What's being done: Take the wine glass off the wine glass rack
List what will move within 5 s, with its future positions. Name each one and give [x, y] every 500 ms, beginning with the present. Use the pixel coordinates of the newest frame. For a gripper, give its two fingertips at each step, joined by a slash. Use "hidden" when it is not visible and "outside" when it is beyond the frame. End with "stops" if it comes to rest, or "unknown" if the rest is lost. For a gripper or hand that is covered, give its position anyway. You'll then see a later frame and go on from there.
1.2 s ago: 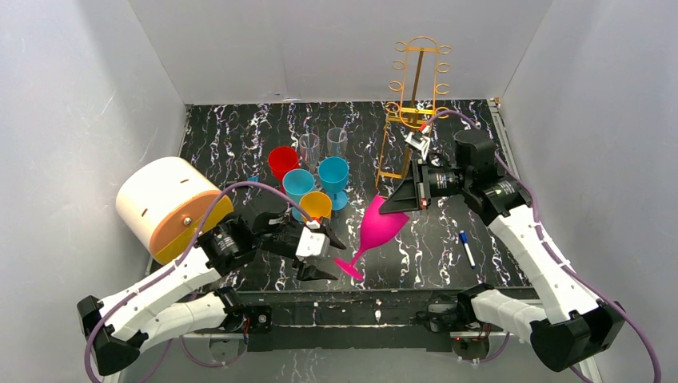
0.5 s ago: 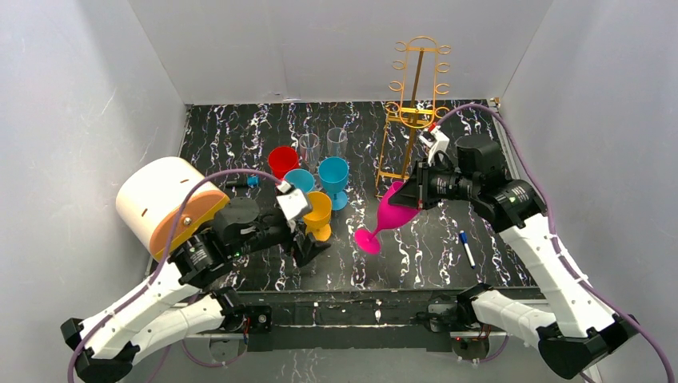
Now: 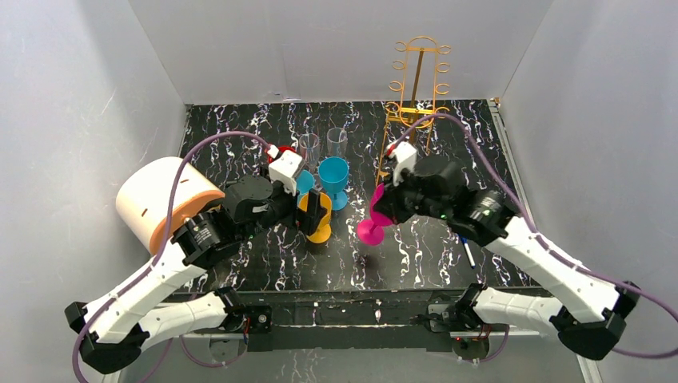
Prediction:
magenta wine glass: [378, 215] [364, 220] [357, 216] [353, 213] stops
robot's left gripper: [294, 191]/[326, 208] [273, 191]/[309, 199] [250, 178]/[286, 175] [228, 178]/[265, 170] [229, 178]/[266, 171] stops
robot's right gripper: [374, 206]/[374, 206] [356, 217]/[356, 217] [347, 214]/[347, 214] [338, 210]/[338, 210] [337, 209]/[337, 209] [335, 206]/[337, 205] [338, 208]/[338, 208] [335, 206]/[336, 206] [333, 201]/[335, 200] [360, 196]/[367, 193] [394, 225]/[408, 225]

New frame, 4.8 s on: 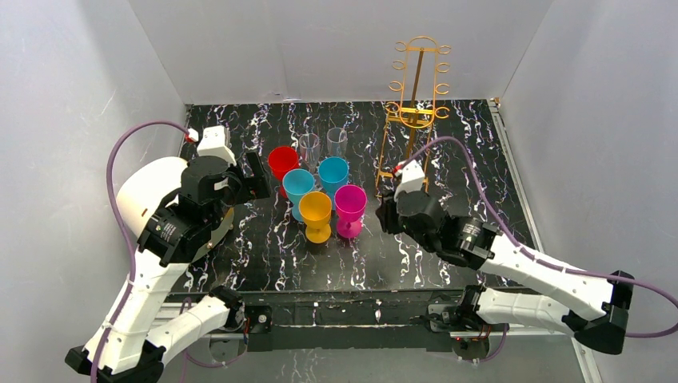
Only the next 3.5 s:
gold wire wine glass rack: [412, 120] [412, 120] [412, 120] [416, 120] [423, 120] stops
robot's left gripper: [229, 179]/[267, 173] [231, 180]/[269, 176] [232, 181]/[270, 177] [235, 181]/[273, 178] [233, 182]/[271, 180] [218, 179]/[258, 174] [216, 179]/[256, 174] [219, 167]/[259, 162]
robot's right gripper: [376, 210]/[385, 208] [406, 215]/[421, 220] [404, 204]/[416, 214] [405, 183]/[417, 194] [422, 185]/[435, 198] [427, 178]/[446, 193] [429, 174]/[449, 185] [442, 150]/[467, 152]

